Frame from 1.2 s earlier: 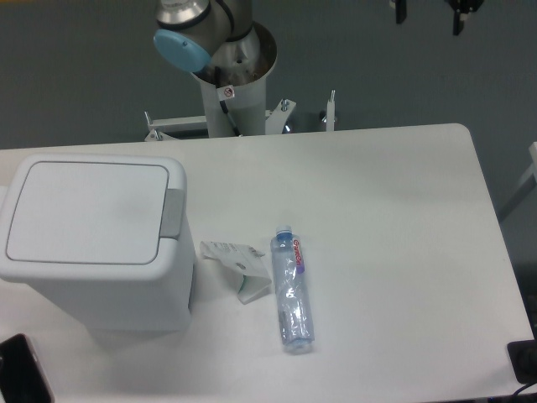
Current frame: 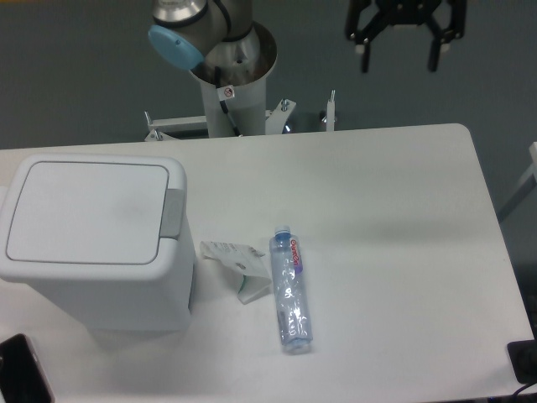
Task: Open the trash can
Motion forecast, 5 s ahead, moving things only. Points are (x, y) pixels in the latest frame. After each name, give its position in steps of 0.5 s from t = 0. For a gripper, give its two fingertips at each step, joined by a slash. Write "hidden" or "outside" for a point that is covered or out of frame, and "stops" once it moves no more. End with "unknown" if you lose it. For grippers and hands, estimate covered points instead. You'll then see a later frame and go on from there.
white trash can lid: (88, 212) (88, 212) (88, 212) (88, 212) (88, 212) (88, 212) (88, 212) (88, 212) (85, 207) (53, 197) (13, 185)
gripper: (425, 72)/(363, 74) (345, 127)/(288, 124) (325, 150)/(267, 145) (286, 190)/(228, 189) (254, 228)/(197, 229) (241, 223)/(183, 224) (239, 221)/(182, 221) (236, 222)/(179, 222) (236, 223)/(179, 223) (236, 223)/(179, 223) (294, 206)/(223, 208)

